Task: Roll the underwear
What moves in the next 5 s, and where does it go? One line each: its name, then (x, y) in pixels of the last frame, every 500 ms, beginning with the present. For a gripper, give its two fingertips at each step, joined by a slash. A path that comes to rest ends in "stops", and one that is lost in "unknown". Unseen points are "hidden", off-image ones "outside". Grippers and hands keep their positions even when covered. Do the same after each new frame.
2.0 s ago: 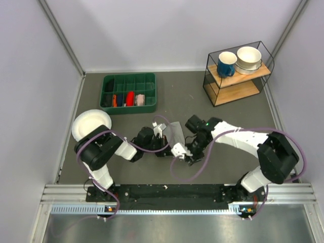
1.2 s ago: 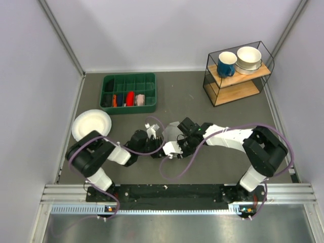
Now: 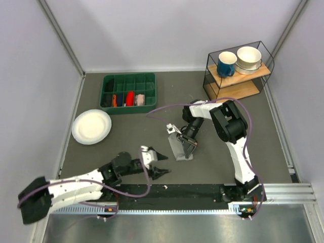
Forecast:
grey underwear: (181, 146) (181, 146) (182, 145) (181, 140) (179, 139) (180, 140) (181, 142) (184, 146) (185, 146) (187, 145) (187, 144)
robot's left gripper: (168, 157)/(171, 169) (182, 153)/(183, 164) (182, 157)/(182, 157) (178, 152)/(178, 152) (179, 150)/(179, 150) (177, 147)/(179, 148) (156, 139)/(160, 143) (167, 153)/(169, 160) (181, 152)/(181, 159) (182, 154)/(182, 154) (183, 151)/(183, 151)
robot's right gripper: (186, 158)/(186, 158) (187, 158)/(187, 158) (188, 157)/(188, 156) (198, 137)/(198, 133) (187, 157)/(184, 151) (184, 149)/(182, 145) (184, 149)/(184, 149) (187, 155)/(187, 155) (188, 156)/(188, 156) (189, 154)/(189, 153) (203, 138)/(203, 133)

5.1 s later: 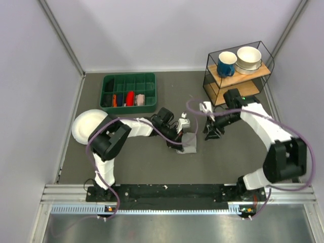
grey underwear: (187, 143) (186, 142) (186, 144) (188, 145) (190, 146) (192, 146) (193, 146) (192, 144) (192, 144) (193, 144) (195, 146)
robot's left gripper: (183, 151)/(183, 151) (183, 150)/(184, 150) (175, 146)/(177, 149) (168, 143)/(171, 150) (184, 146)/(184, 155) (187, 151)/(187, 153) (188, 150)/(188, 150) (189, 149)/(189, 149) (188, 147)/(189, 148) (181, 136)/(184, 140) (180, 135)/(183, 141)
robot's right gripper: (204, 139)/(203, 134) (193, 154)/(189, 145) (191, 151)/(190, 149) (193, 152)/(193, 151) (194, 154)/(194, 153) (195, 154)/(195, 153) (209, 132)/(210, 129) (203, 159)/(199, 149) (198, 149)/(197, 145) (201, 148)/(201, 146) (200, 148)/(200, 147)

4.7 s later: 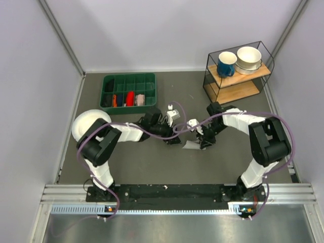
grey underwear: (194, 145) (195, 146) (195, 146) (196, 148) (196, 150) (195, 154) (185, 148) (162, 124) (135, 98) (119, 82) (120, 79)
robot's left gripper: (179, 138)/(182, 142) (183, 133)/(186, 140) (193, 140)/(196, 149) (197, 143)/(199, 148) (198, 147)/(198, 147) (195, 151)/(195, 152) (188, 152)/(188, 153) (166, 123)/(166, 124) (130, 92)/(131, 92) (115, 80)/(116, 80) (114, 77)/(114, 77)
robot's right gripper: (200, 148)/(200, 146) (201, 149)/(201, 148) (201, 149)/(201, 148) (203, 151)/(202, 150) (203, 151)/(203, 150) (204, 148)/(204, 142) (206, 143)/(206, 138) (206, 142)/(207, 136) stops

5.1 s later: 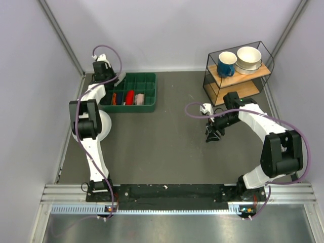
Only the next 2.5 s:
grey underwear: (120, 79) (121, 84) stops
robot's left gripper: (116, 77)/(117, 77) (118, 84)/(120, 83) (116, 84)/(122, 82) (112, 89)/(126, 90) (113, 106)/(129, 114) (106, 121)/(124, 127)
robot's right gripper: (206, 141)/(206, 135) (206, 141)/(206, 135) (207, 141)/(207, 134) (221, 116)/(227, 106) (240, 89)/(261, 85) (244, 93)/(266, 91)

